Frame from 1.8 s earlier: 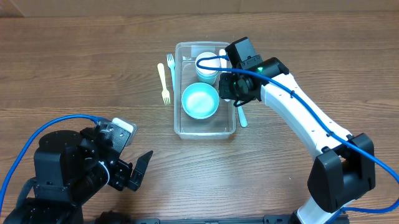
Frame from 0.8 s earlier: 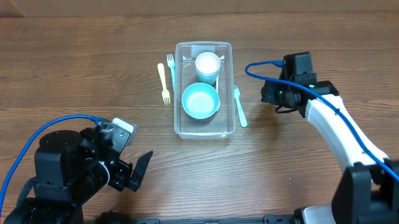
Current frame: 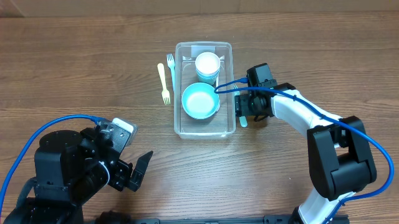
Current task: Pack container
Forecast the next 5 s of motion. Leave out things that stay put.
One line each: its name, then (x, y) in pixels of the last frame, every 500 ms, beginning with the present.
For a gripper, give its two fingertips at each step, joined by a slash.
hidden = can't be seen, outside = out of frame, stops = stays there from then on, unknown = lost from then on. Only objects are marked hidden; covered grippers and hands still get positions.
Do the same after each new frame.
teal plastic fork: (240, 106) (243, 105) (254, 106) (254, 108) (254, 106) (256, 103) (256, 103) (257, 103) (259, 101) (258, 86) hidden
robot's right gripper: (237, 108)/(258, 107) (242, 107)/(265, 105) (252, 112)/(269, 114) (251, 124)/(259, 125) (249, 123)/(254, 124) (257, 88)/(267, 90) (249, 113)/(264, 117) (255, 114)/(265, 118) (260, 116)/(264, 117) (253, 85)/(258, 86) (220, 95)/(224, 95)

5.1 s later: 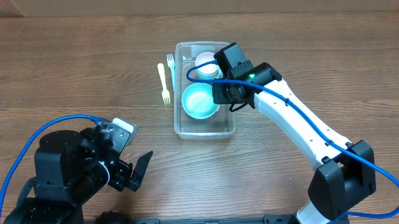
robot's left gripper: (117, 133)/(152, 153) (117, 133)/(152, 153) (117, 133)/(152, 153) (117, 133)/(152, 153) (98, 90)/(138, 98) (131, 75)/(159, 76) (146, 72)/(172, 73) (148, 73)/(174, 73) (146, 75)/(172, 75) (153, 77)/(167, 78) (157, 78)/(168, 79)
robot's right gripper: (222, 95)/(226, 95) (219, 97)/(234, 97) (239, 113)/(259, 111) (240, 125)/(276, 120) stops

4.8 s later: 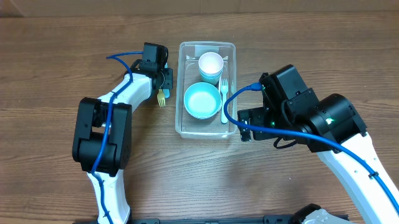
light blue plastic fork: (166, 77) (166, 77) (166, 77) (166, 77) (166, 70) (164, 60) hidden (224, 100) stops
robot's left gripper: (157, 78)/(168, 78) (157, 75)/(165, 75) (160, 73)/(168, 72) (163, 77)/(170, 77) (166, 75)/(167, 75) (165, 58)/(165, 58) (230, 82)/(230, 82) (224, 84)/(235, 84) (139, 70)/(153, 66) (140, 98)/(154, 96) (147, 97)/(164, 97)

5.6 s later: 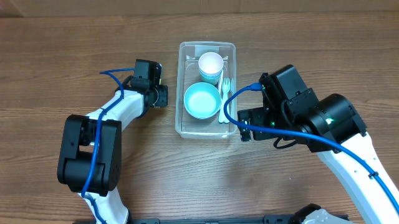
pale yellow plastic fork: (159, 86) (174, 62) (196, 58) (227, 89) (227, 91) stops
robot's left gripper: (157, 95)/(161, 95) (156, 82)/(161, 82) (201, 69)/(206, 70) (223, 89)/(228, 89) (220, 86)/(232, 88) (166, 114)/(178, 118) (134, 137)/(171, 149) (111, 150)/(145, 151) (120, 141)/(152, 144) stops
robot's right gripper: (240, 126)/(276, 121) (240, 126)/(276, 121) (240, 126)/(276, 121) (240, 126)/(276, 121) (240, 126)/(276, 121) (240, 126)/(276, 121) (240, 126)/(276, 121) (240, 126)/(276, 121) (240, 126)/(276, 121) (241, 126)/(277, 121) (263, 150)/(295, 141)

